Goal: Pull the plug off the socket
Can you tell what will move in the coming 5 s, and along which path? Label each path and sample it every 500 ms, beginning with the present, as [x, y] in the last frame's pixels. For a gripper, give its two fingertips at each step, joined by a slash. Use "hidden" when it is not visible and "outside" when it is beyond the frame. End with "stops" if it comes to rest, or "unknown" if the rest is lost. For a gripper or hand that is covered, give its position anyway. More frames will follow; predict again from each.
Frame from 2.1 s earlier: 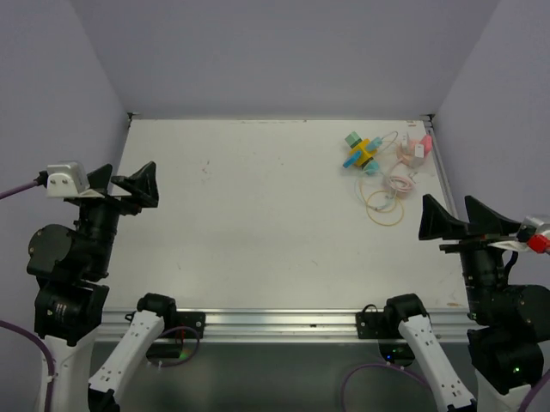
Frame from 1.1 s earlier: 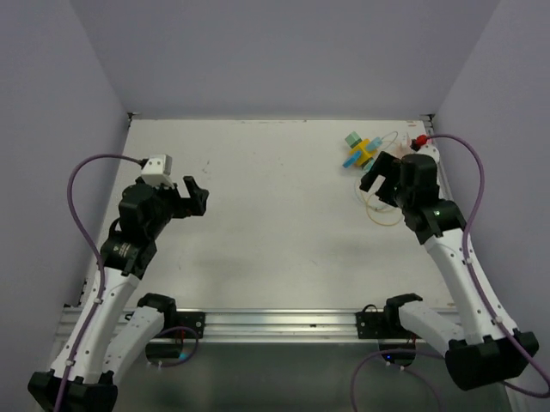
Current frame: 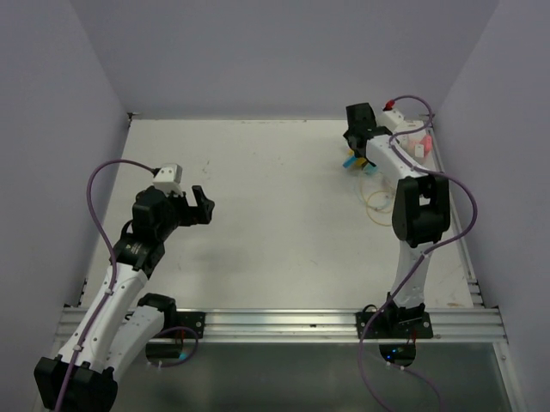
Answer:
yellow cube socket: [363, 154] [362, 157] [363, 157] hidden [290, 222] stops
green plug: hidden hidden hidden [309, 175] [275, 224] [275, 224] [272, 220] stops
blue square plug: [352, 161] [351, 162] [345, 171] [325, 195] [302, 234] [301, 235] [298, 230] stops
small teal plug: [371, 167] [370, 168] [371, 168] hidden hidden [311, 215] [308, 213] hidden hidden hidden hidden
robot's left gripper: [184, 202]/[213, 203] [184, 202]/[213, 203] [185, 203]/[214, 204] [186, 203]/[214, 203] [192, 204]/[219, 205] [205, 207]/[230, 211] [237, 219]/[260, 231] [241, 216]/[265, 228] stops
robot's right gripper: [358, 139]/[377, 156] [358, 147]/[374, 163] [357, 148]/[370, 159] [319, 178]/[336, 181] [285, 222]/[307, 213] [296, 208]/[322, 198] [309, 216]/[335, 207] [297, 217]/[322, 212] [285, 214]/[309, 209] [283, 217]/[306, 212] [283, 216]/[301, 212]

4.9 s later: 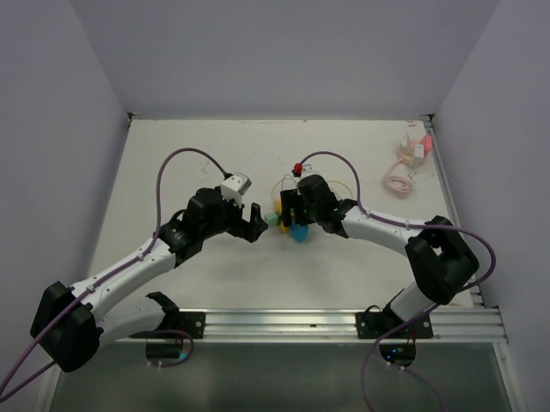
yellow cube socket: [290, 219] [289, 220] [290, 221] [291, 221] [291, 221] [287, 224] [283, 226] [296, 211] [298, 209] [296, 214] [293, 217]
green plug: [272, 220] [271, 220] [272, 222] [273, 222] [273, 222] [270, 225] [265, 227] [269, 232] [249, 202] [222, 178] [219, 178]
yellow plug with cable: [279, 205] [278, 207] [279, 208] [279, 209] [279, 209] [275, 212] [270, 213] [288, 199] [290, 197] [288, 199] [283, 202]
blue square plug: [298, 231] [298, 232] [300, 233] [300, 233] [301, 233] [298, 236] [294, 237] [308, 222] [309, 222] [309, 228] [307, 231]
robot's left gripper: [243, 212]/[267, 225] [248, 217]/[271, 230] [261, 220]/[275, 229] [271, 223]/[280, 230] [273, 224]/[278, 228] [270, 226]/[275, 230] [265, 228]/[270, 232] [268, 233]/[273, 237] [247, 204]/[253, 206] [222, 180]/[228, 178] [212, 182]/[230, 172]
robot's right gripper: [283, 217]/[303, 212] [283, 218]/[300, 212] [284, 220]/[301, 214] [284, 221]/[301, 215] [284, 221]/[301, 214] [283, 221]/[299, 215] [279, 222]/[295, 216] [293, 208]/[310, 203] [294, 208]/[312, 202] [294, 215]/[311, 209] [292, 219]/[307, 211]

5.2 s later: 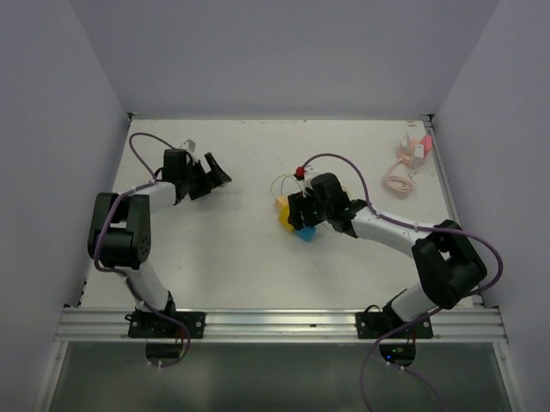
yellow cube socket: [292, 218] [287, 221] [284, 223] [281, 224] [282, 226] [281, 222] [270, 207] [271, 211] [275, 218] stops
yellow plug with cable: [282, 203] [276, 207] [273, 209] [272, 211] [273, 212] [270, 209] [258, 197] [261, 199] [266, 205] stops
light blue plug with cable: hidden hidden hidden hidden [288, 212] [287, 208] [278, 195] [278, 196] hidden hidden hidden
blue square plug: [306, 232] [301, 234] [298, 237] [296, 239] [296, 241] [295, 236] [285, 219] [285, 224] [288, 231] stops
robot's left gripper: [211, 190]/[231, 179] [242, 210]/[261, 199] [264, 214]/[280, 200] [268, 217]/[278, 205] [271, 214]/[277, 206] [273, 214]/[278, 206] [254, 193]/[259, 184] [259, 201]/[264, 193] [265, 207]/[270, 199] stops
robot's right gripper: [290, 220]/[306, 213] [285, 223]/[300, 215] [282, 226]/[297, 218] [280, 227]/[295, 219] [282, 229]/[296, 222] [285, 231]/[300, 223] [301, 240]/[301, 240] [285, 234]/[303, 224] [270, 221]/[291, 209] [271, 221]/[289, 209] [273, 220]/[286, 211]

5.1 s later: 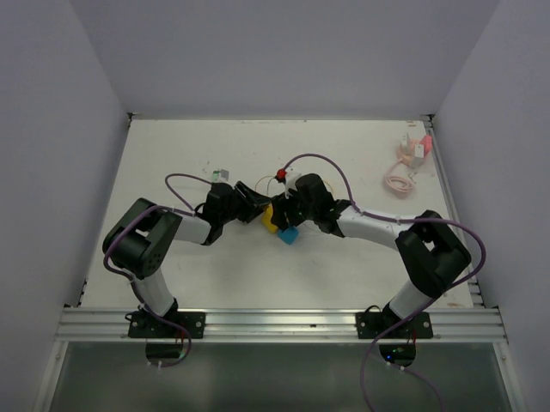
yellow cube socket: [275, 220] [276, 221] [278, 221] [281, 222] [282, 235] [285, 239] stops
yellow plug with cable: [266, 205] [268, 205] [270, 205] [269, 201] [247, 176] [235, 168] [232, 178] [235, 182] stops
blue square plug: [288, 234] [290, 236] [293, 236] [295, 237] [298, 249] [301, 251] stops
robot's left gripper: [265, 207]/[271, 199] [265, 208]/[271, 200] [267, 206]/[273, 198] [262, 196]/[267, 188] [244, 179]/[249, 171] [229, 165]/[239, 160] [228, 179]/[240, 179] [225, 181]/[249, 183] [223, 180]/[250, 182] [232, 212]/[257, 221] [259, 218]/[279, 234]
robot's right gripper: [273, 221]/[286, 212] [275, 224]/[288, 214] [278, 224]/[291, 215] [281, 228]/[294, 218] [282, 237]/[295, 227] [285, 240]/[298, 230] [283, 238]/[296, 228] [280, 238]/[300, 224] [284, 224]/[307, 209] [285, 231]/[305, 220] [289, 228]/[297, 224]

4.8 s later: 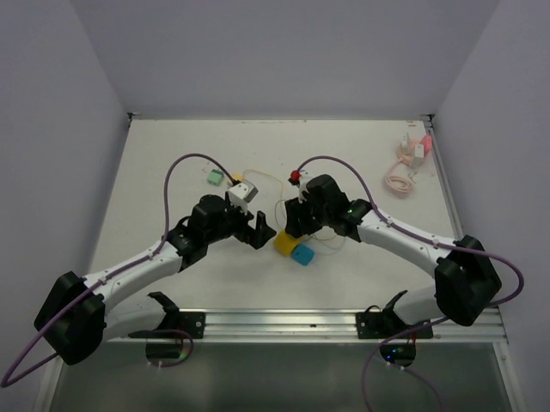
yellow cube socket: [288, 242] [290, 238] [290, 235] [292, 235] [296, 235] [302, 233] [304, 232] [297, 235] [279, 236] [265, 230] [260, 224]
light blue plug with cable: hidden [297, 226] [298, 222] [300, 221] [302, 220] hidden hidden [310, 202] [320, 192] [305, 200] [297, 206]
blue square plug: [302, 254] [300, 253] [300, 251] [303, 250] [306, 251] [312, 247] [314, 247] [308, 251] [291, 251] [278, 242] [274, 234]
small teal plug: hidden [308, 233] [308, 229] [310, 229] [314, 229] [320, 226] [321, 225] [312, 228] [293, 230] [278, 221] [271, 215]
robot's left gripper: [254, 216]/[275, 232] [266, 221]/[284, 238] [278, 229]/[293, 248] [286, 227]/[297, 240] [288, 228]/[299, 241] [292, 224]/[303, 238] [294, 226]/[305, 239] [288, 232]/[299, 244] [269, 233]/[281, 243] [251, 227]/[265, 235] [246, 224]/[261, 231]
robot's right gripper: [286, 230]/[298, 224] [292, 224]/[298, 221] [292, 221]/[299, 218] [293, 221]/[300, 218] [296, 220]/[303, 218] [300, 215]/[307, 213] [303, 215]/[311, 212] [301, 198]/[308, 196] [318, 185]/[326, 185] [301, 191]/[307, 193] [303, 184]/[323, 186]

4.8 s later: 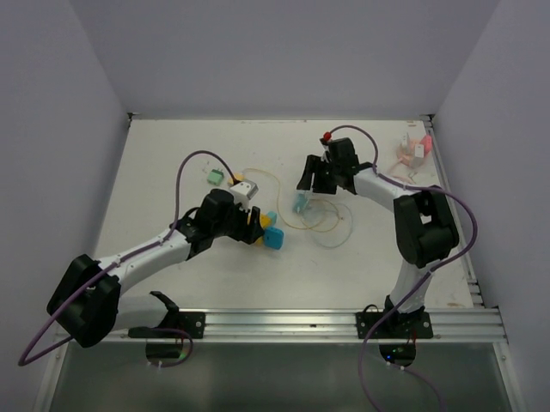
yellow cube socket: [260, 227] [260, 221] [260, 218] [259, 217] [258, 214] [244, 203] [240, 199] [256, 202] [263, 205] [265, 207] [268, 203]
light blue plug with cable: [300, 203] [293, 209] hidden hidden hidden hidden [292, 204] [292, 202] [290, 193] stops
blue square plug: [273, 238] [274, 230] [274, 227] [274, 226] [273, 223] [278, 224] [295, 214] [312, 200] [317, 207] [320, 215] [321, 216]
small teal plug: [272, 218] [270, 211] hidden [270, 205] [269, 202] [253, 193] [251, 188] [270, 192] [280, 197] [282, 200] [286, 196]
robot's left gripper: [247, 224]/[262, 231] [246, 220]/[262, 227] [248, 215]/[264, 221] [248, 213]/[264, 219] [245, 209]/[261, 214] [230, 202]/[247, 206] [228, 198]/[246, 203] [247, 197]/[261, 207] [252, 201]/[264, 212] [254, 203]/[266, 214] [257, 199]/[269, 210]
robot's right gripper: [299, 187]/[314, 190] [299, 186]/[320, 182] [276, 223]/[292, 212] [271, 235]/[282, 226] [274, 230]/[276, 227] [280, 232]/[283, 230] [294, 223]/[298, 221] [311, 201]/[315, 202] [306, 206]/[323, 211] [304, 202]/[323, 203] [294, 191]/[312, 195]

